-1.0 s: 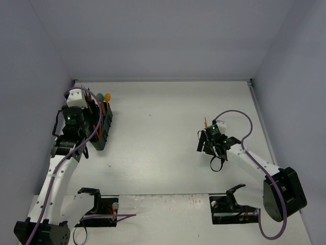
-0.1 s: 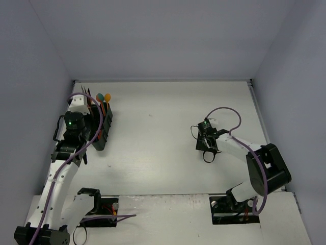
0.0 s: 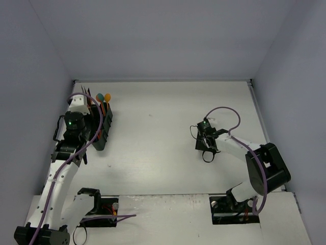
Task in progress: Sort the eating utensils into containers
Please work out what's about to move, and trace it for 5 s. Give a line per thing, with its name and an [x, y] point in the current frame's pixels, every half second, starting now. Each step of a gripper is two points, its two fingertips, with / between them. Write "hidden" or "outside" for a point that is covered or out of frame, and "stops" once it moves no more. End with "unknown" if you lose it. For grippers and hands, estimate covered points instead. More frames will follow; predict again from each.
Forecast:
orange chopstick: hidden hidden [154, 135] [143, 134] [136, 132] [134, 132] [124, 128] [110, 122] [105, 124] [101, 126] [99, 127]
robot's left gripper: [87, 119]/[101, 117] [89, 120]/[102, 117] [106, 123]/[119, 119] [124, 126]/[137, 123] [130, 122]/[132, 122] [128, 122]/[134, 120] [131, 121]/[133, 121] [110, 111]/[112, 111] [90, 103]/[92, 103] [88, 111]/[96, 110] [82, 108]/[98, 105]
robot's right gripper: [198, 148]/[205, 149] [197, 141]/[201, 142] [177, 145]/[179, 144] [146, 143]/[147, 142] [140, 145]/[141, 144] [139, 144]/[140, 143] [139, 144]/[140, 143] [146, 145]/[157, 138] [175, 137]/[187, 134] [188, 135]/[201, 134] [203, 138]/[213, 141]

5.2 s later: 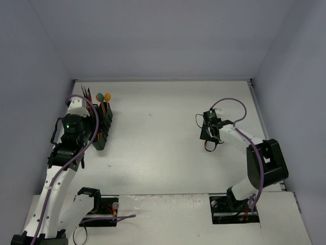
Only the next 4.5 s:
orange chopstick: [208, 133] [205, 131] [157, 131] [138, 134] [130, 131] [106, 118] [99, 124] stops
robot's left gripper: [90, 122]/[107, 118] [99, 126]/[115, 123] [115, 128]/[129, 124] [125, 125]/[137, 122] [130, 120]/[131, 120] [93, 101]/[95, 100] [88, 105]/[90, 105] [76, 109]/[92, 106] [43, 130]/[69, 123] [50, 150]/[75, 145]
robot's right gripper: [204, 139]/[210, 140] [202, 140]/[204, 140] [162, 143]/[163, 143] [143, 145]/[144, 144] [138, 148]/[146, 141] [152, 142]/[165, 134] [170, 138]/[184, 132] [181, 137]/[198, 130] [210, 124]/[234, 121] [239, 126]/[265, 128]

